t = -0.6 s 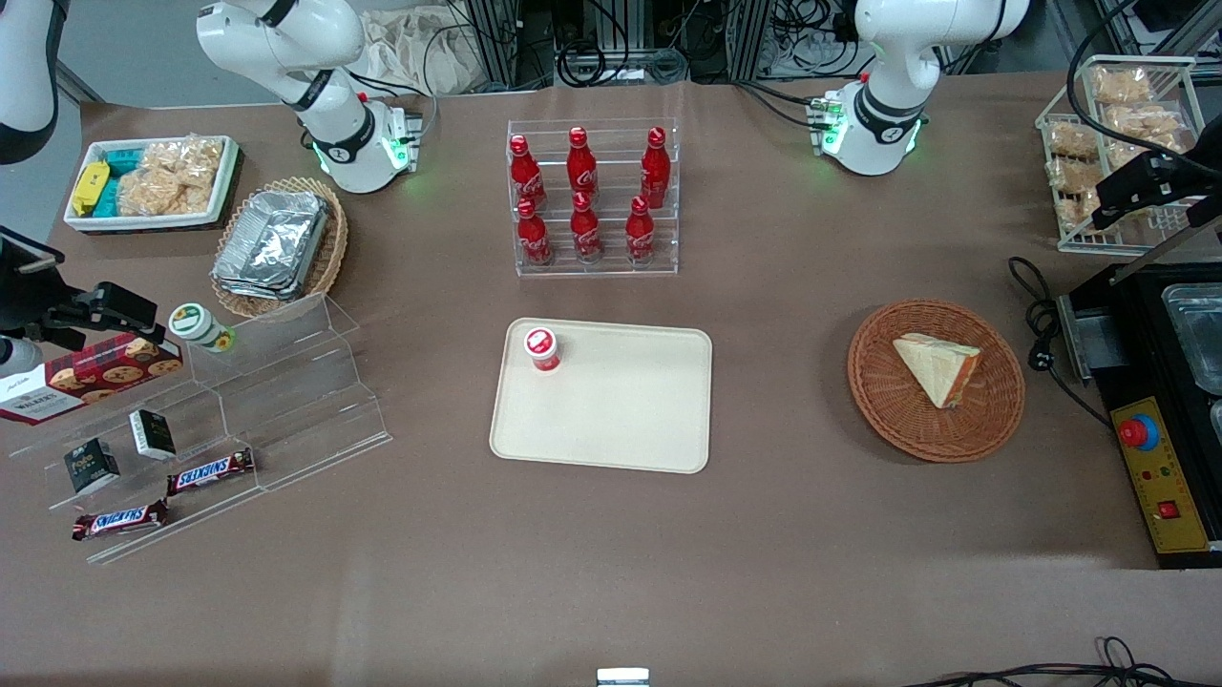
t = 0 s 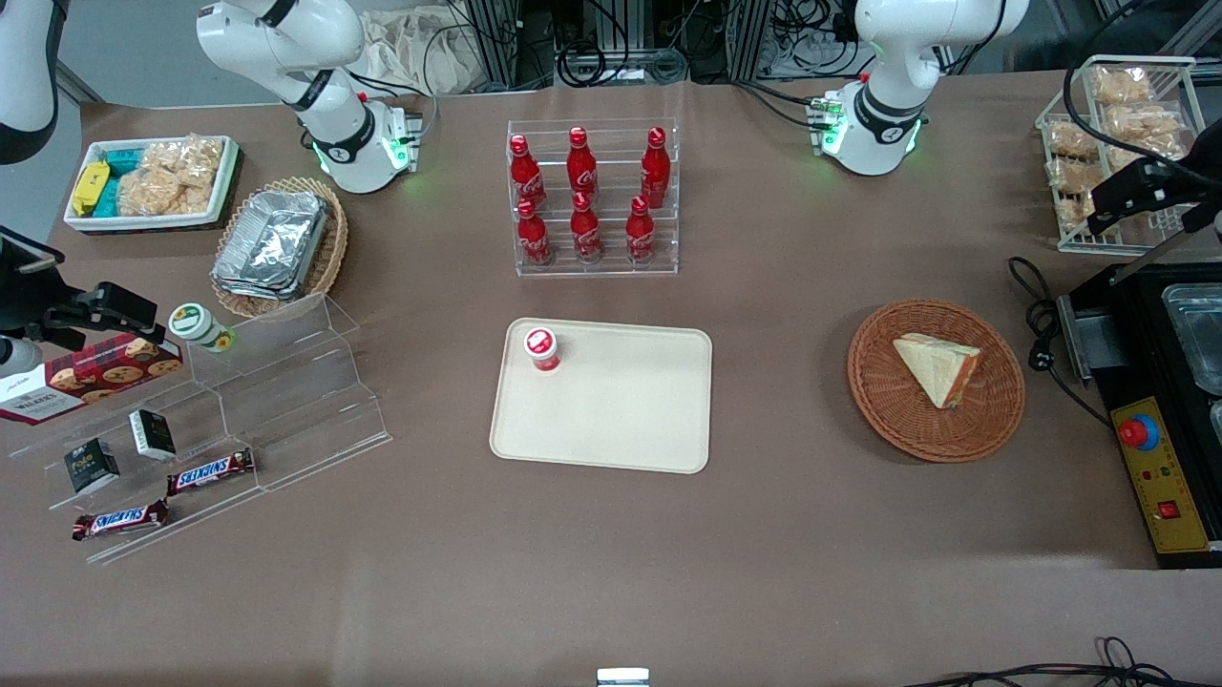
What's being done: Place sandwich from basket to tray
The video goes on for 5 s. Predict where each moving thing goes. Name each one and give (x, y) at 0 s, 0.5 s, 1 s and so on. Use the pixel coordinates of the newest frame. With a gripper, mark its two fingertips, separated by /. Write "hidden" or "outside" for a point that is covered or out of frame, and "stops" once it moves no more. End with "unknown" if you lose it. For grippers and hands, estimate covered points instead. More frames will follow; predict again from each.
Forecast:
wrapped triangular sandwich: (936, 366) (936, 366) (936, 366) (936, 366) (936, 367) (943, 374) (983, 352) (927, 303) hidden hidden hidden
gripper: (1091, 235)/(1175, 233) (1068, 298)/(1141, 294) (1002, 356)/(1058, 343) (959, 375)/(1006, 361) (940, 379)/(980, 366) (957, 385)/(967, 381) (1003, 368)/(1016, 365) (957, 302)/(973, 299) (798, 284)/(815, 281) (729, 358)/(743, 357) (678, 374)/(691, 373)

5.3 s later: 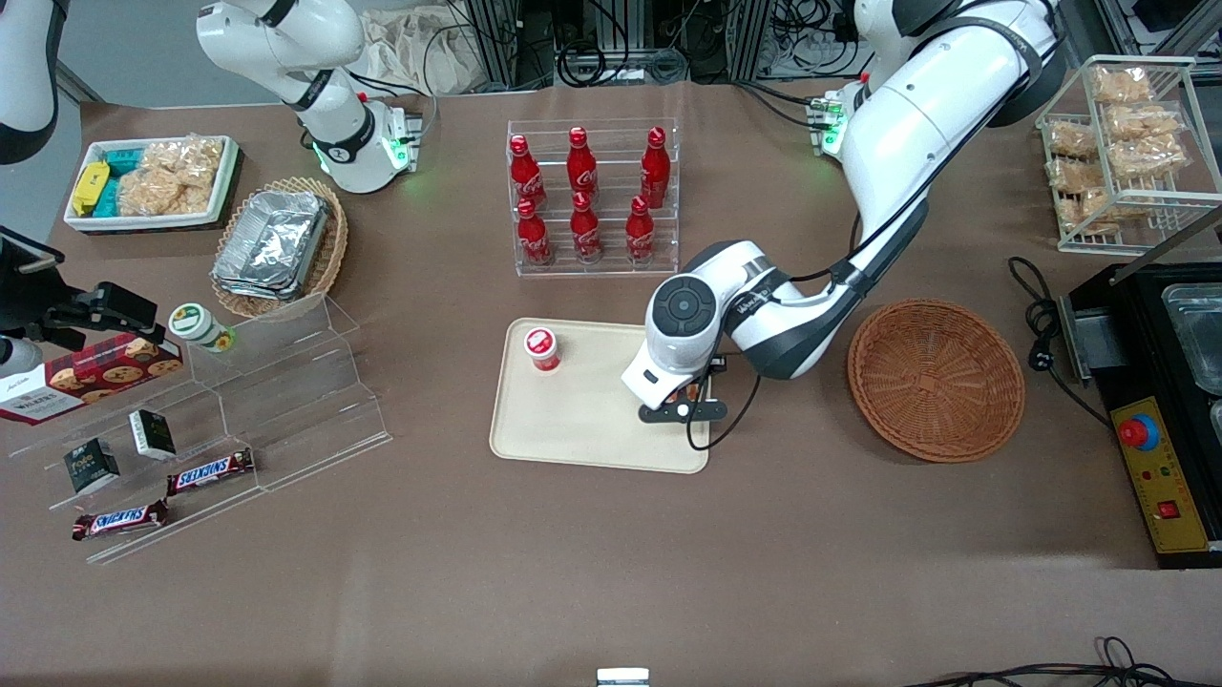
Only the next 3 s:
gripper: (669, 385)/(690, 383) (662, 399)/(717, 388) (762, 380)/(823, 352) (863, 359)/(932, 334) (999, 319)/(1076, 303) (1043, 287)/(1120, 272) (1058, 269)/(1134, 255)

